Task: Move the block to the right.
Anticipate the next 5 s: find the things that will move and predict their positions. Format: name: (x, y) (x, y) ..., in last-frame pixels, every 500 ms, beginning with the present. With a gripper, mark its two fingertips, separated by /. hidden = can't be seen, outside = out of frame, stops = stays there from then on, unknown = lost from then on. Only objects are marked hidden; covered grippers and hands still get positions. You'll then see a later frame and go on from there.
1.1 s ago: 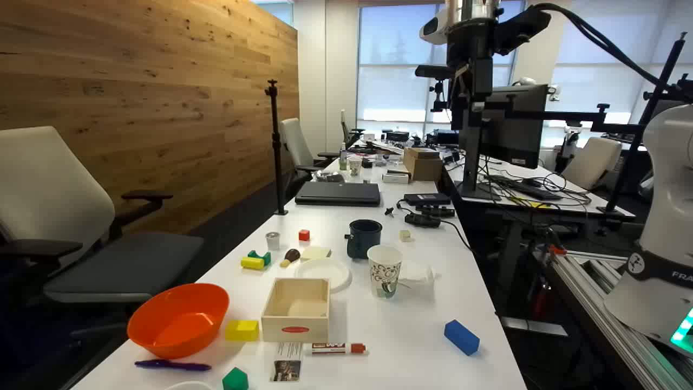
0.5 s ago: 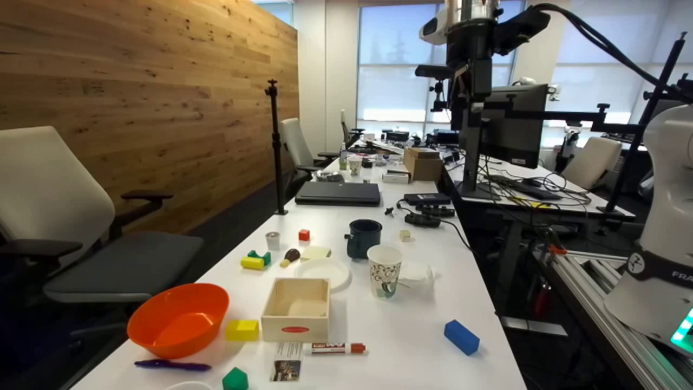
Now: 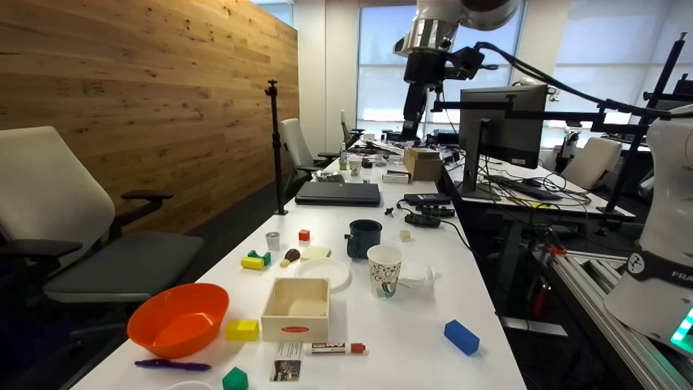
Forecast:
gripper: (410, 139)/(405, 141) (397, 149)/(379, 150) (414, 159)/(391, 159) (421, 181)/(396, 182) (420, 192)/(395, 192) (420, 203)/(395, 204) (413, 219)/(388, 221) (415, 219)/(391, 221) (420, 223)/(396, 226) (419, 228)/(398, 231) (418, 231)/(400, 234)

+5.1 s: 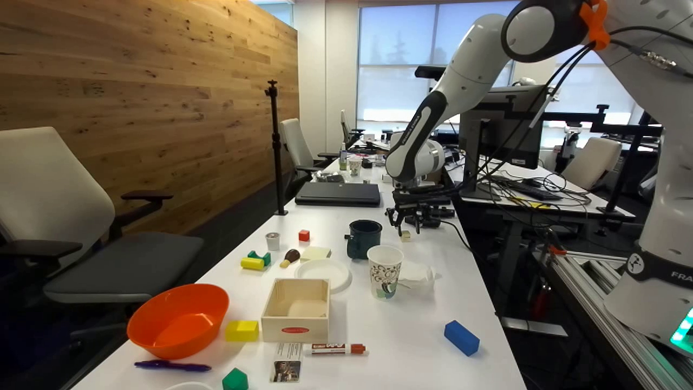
small cream wooden block: (406, 235) (407, 235) (406, 234) (397, 229) (383, 222) stops
gripper: (418, 232)/(401, 234) (415, 234)/(403, 235) (413, 234)/(403, 235) (400, 225)/(392, 226) (381, 214)/(373, 214) (381, 219)/(373, 218) (386, 224)/(376, 224) (397, 228)/(376, 229) (407, 219)/(385, 222) (411, 203)/(389, 210) (415, 195)/(394, 205)

